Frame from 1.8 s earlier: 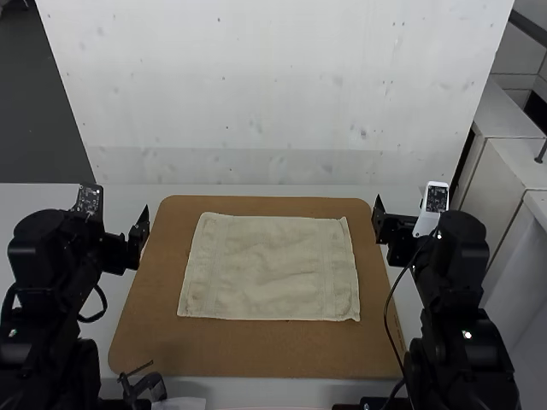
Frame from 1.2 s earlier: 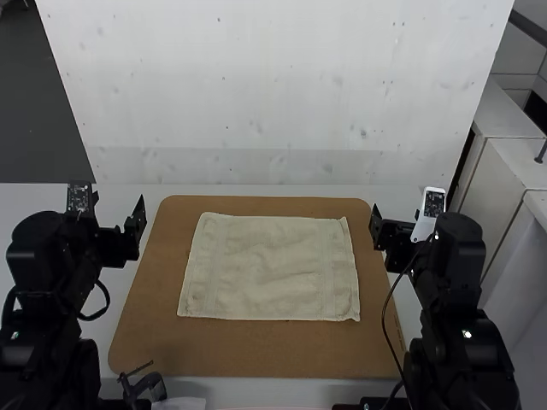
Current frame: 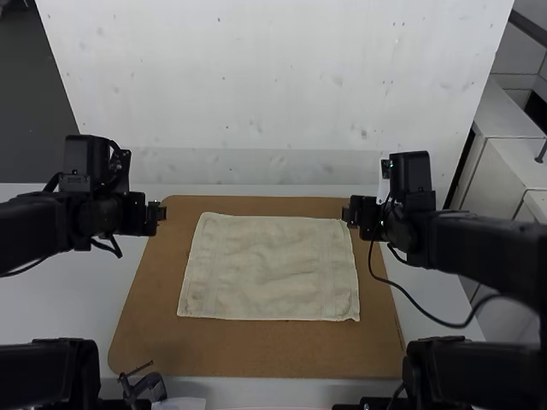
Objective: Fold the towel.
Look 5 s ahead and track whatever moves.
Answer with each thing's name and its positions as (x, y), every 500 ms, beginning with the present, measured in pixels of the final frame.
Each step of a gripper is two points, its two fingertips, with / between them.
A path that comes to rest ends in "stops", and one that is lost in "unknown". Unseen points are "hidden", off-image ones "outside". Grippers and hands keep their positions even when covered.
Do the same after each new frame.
beige towel: (270, 267) (270, 267) (270, 267) (270, 267) (270, 267) (270, 267) (270, 267) (272, 265) (275, 251) (278, 241) (278, 251)
left gripper: (165, 211)/(125, 208) (178, 220)/(139, 214) (179, 226)/(142, 221) (181, 233)/(144, 228) (204, 235)/(170, 231) (205, 226)/(186, 223) (205, 220)/(199, 219) (206, 222)/(203, 222) (206, 216)/(203, 215) (203, 210)/(199, 209) (198, 231)/(194, 230)
right gripper: (344, 213)/(381, 215) (332, 220)/(366, 222) (333, 224)/(354, 225) (333, 228)/(343, 227) (334, 228)/(339, 227) (334, 228)/(339, 227) (334, 228)/(339, 227) (336, 223)/(341, 223) (340, 209)/(344, 209) (344, 199)/(348, 200) (347, 218)/(352, 219)

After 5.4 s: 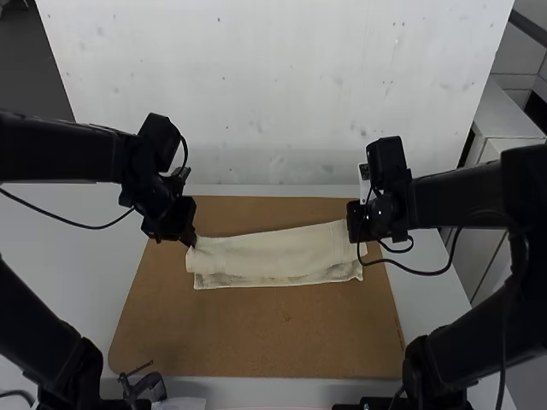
beige towel: (279, 259) (277, 264) (277, 265) (277, 266) (277, 266) (284, 264) (298, 263) (309, 261) (315, 257) (297, 257) (289, 259)
left gripper: (194, 248)/(191, 247) (196, 263)/(193, 262) (201, 258)/(186, 256) (206, 245)/(170, 241) (201, 231)/(160, 228) (200, 231)/(159, 228) (198, 230)/(157, 227) (195, 231)/(154, 229) (193, 236)/(152, 233) (181, 243)/(140, 241) (179, 245)/(139, 244)
right gripper: (350, 233)/(355, 234) (348, 247)/(352, 248) (346, 248)/(359, 251) (345, 249)/(371, 255) (348, 256)/(369, 259) (357, 257)/(365, 258) (373, 258)/(378, 258) (370, 248)/(375, 249) (345, 227)/(350, 228) (285, 234)/(290, 233) (266, 243)/(272, 242)

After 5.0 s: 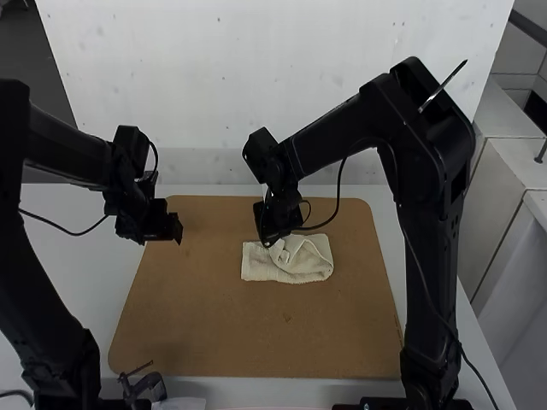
left gripper: (179, 245)/(139, 244) (179, 246)/(139, 245) (179, 246)/(139, 245) (179, 245)/(139, 245) (179, 245)/(139, 245) (179, 245)/(139, 245) (178, 240)/(138, 240) (180, 237)/(139, 237) (181, 235)/(139, 234) (179, 222)/(137, 220) (171, 203)/(128, 199)
right gripper: (266, 243)/(272, 242) (261, 227)/(286, 222) (270, 200)/(303, 193) (266, 245)/(291, 236) (251, 255)/(268, 245) (243, 255)/(263, 243) (250, 214)/(280, 205) (304, 182)/(341, 182) (357, 165)/(396, 173) (383, 158)/(426, 169) (391, 158)/(436, 168)

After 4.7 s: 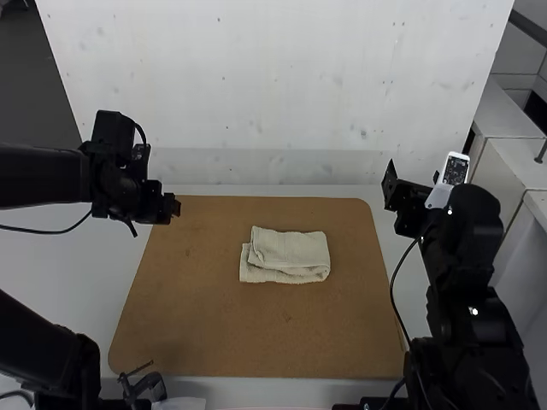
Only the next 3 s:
left gripper: (179, 215)/(136, 211) (165, 194)/(122, 191) (152, 173)/(109, 171) (148, 181)/(103, 178) (150, 188)/(105, 181) stops
right gripper: (391, 159)/(437, 170) (391, 157)/(436, 167) (390, 155)/(435, 165) (386, 163)/(432, 170) (381, 168)/(426, 173) (376, 177)/(420, 182) (373, 190)/(415, 195)

